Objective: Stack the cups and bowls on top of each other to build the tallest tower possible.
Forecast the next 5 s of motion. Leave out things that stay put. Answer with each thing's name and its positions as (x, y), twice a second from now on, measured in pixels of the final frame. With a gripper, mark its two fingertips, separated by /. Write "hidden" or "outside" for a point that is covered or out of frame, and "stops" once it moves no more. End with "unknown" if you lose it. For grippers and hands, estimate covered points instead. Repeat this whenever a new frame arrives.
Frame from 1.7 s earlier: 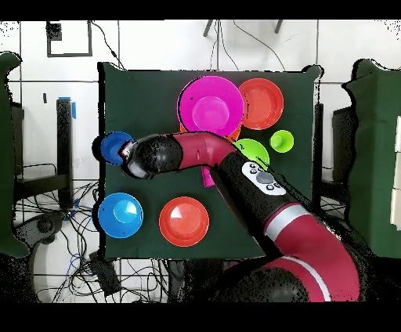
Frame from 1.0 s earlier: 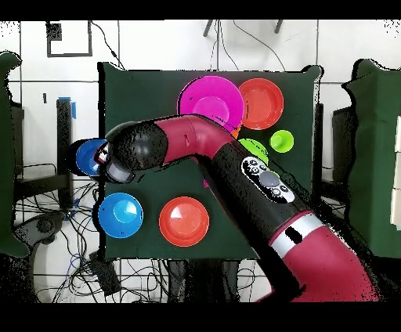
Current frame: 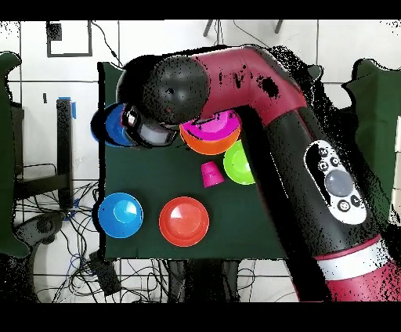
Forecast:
dark blue cup: (128, 124) (150, 95) (169, 72) (175, 63) (182, 65) (195, 62) (206, 61) (212, 78) (216, 83) (216, 85) (214, 91)
gripper: (148, 130)/(148, 130) (169, 90)/(169, 90) (191, 65)/(191, 65) (193, 58)/(193, 58) (203, 62)/(203, 62) (214, 57)/(214, 57) (223, 57)/(223, 57) (228, 70)/(228, 70) (230, 75)/(230, 75) (229, 77)/(229, 77) (225, 80)/(230, 79)

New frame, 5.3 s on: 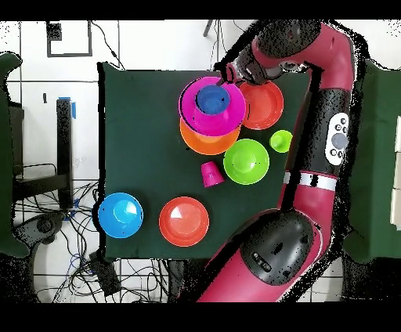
gripper: (221, 82)/(232, 78) (221, 82)/(232, 79) (220, 85)/(230, 81) (229, 105)/(240, 99) (234, 129)/(250, 124) (200, 144)/(217, 149) (193, 161)/(207, 171) (192, 178)/(204, 187) (191, 184)/(202, 192) (193, 186)/(203, 195) (194, 195)/(202, 204)

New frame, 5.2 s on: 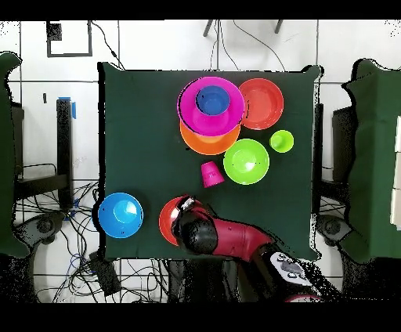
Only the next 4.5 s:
gripper: (190, 198)/(198, 207) (185, 204)/(193, 212) (173, 206)/(182, 214) (163, 200)/(172, 209) (161, 199)/(170, 209) (159, 194)/(164, 205) (174, 180)/(177, 191) (189, 173)/(192, 184) (196, 176)/(196, 176) (200, 171)/(204, 180)

